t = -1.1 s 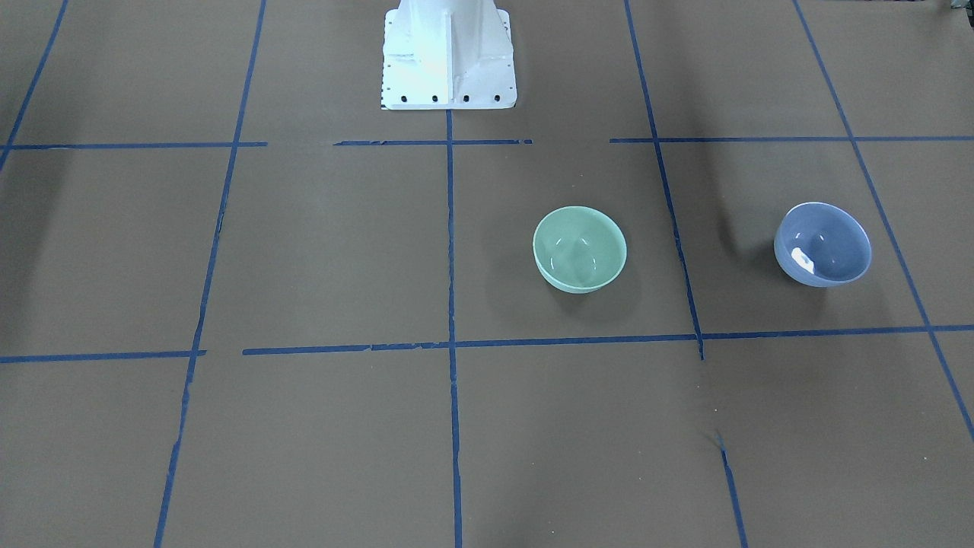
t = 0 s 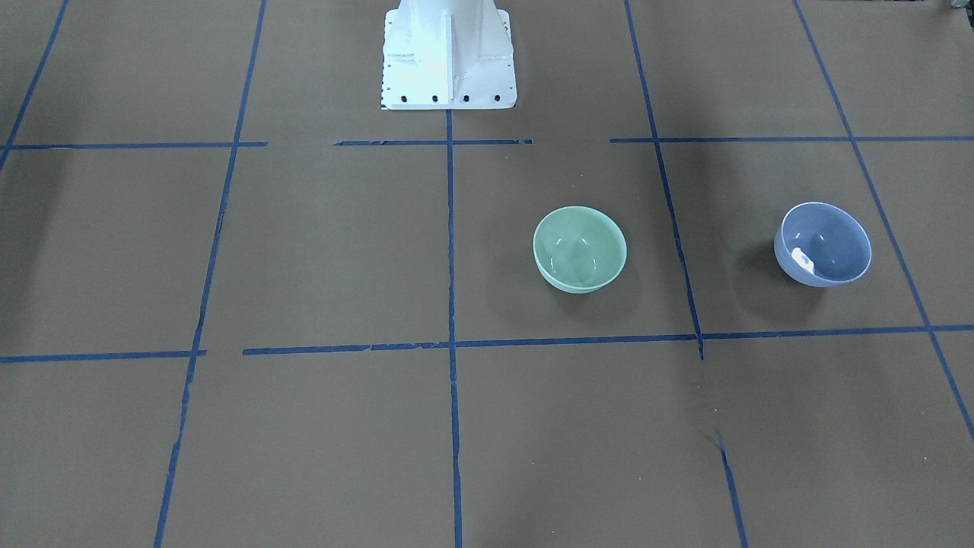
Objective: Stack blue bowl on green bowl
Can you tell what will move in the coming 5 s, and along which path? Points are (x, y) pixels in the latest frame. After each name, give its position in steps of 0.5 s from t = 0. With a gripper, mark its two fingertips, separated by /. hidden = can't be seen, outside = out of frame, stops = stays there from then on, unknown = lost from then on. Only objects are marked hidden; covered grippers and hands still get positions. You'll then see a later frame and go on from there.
blue bowl: (822, 245) (822, 245) (822, 245) (822, 245) (813, 238) (801, 229) (724, 232) (643, 235) (583, 238) stops
robot's left gripper: outside (972, 228)/(920, 226) (911, 246)/(865, 248) (869, 247)/(843, 248) (857, 245)/(855, 245) (841, 228)/(840, 228) (729, 219)/(727, 220) (629, 217)/(628, 218) (615, 225)/(614, 226) (624, 222)/(607, 231) (688, 203)/(641, 216)

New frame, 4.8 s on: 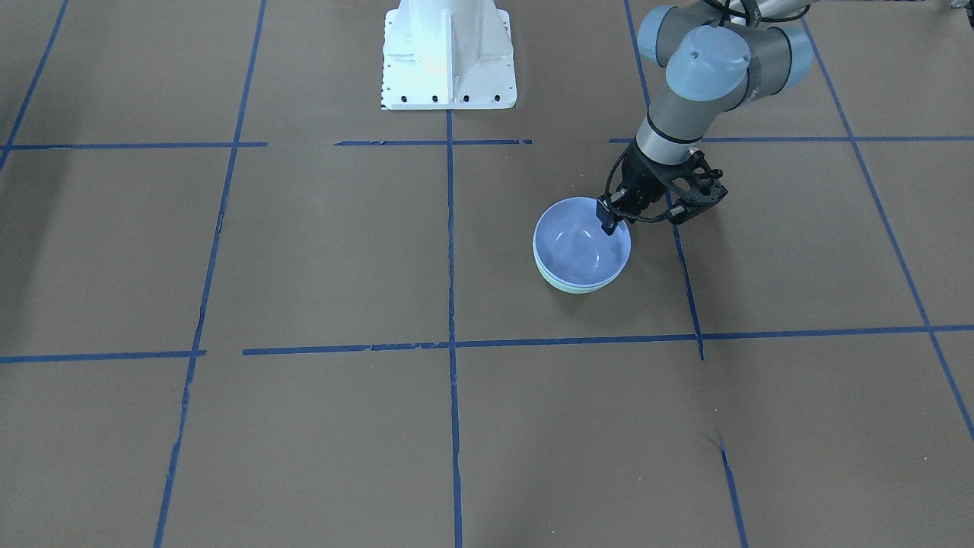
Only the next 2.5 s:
robot's left gripper: (644, 206)/(606, 221) (809, 211)/(755, 214) outside/(959, 188) outside stops

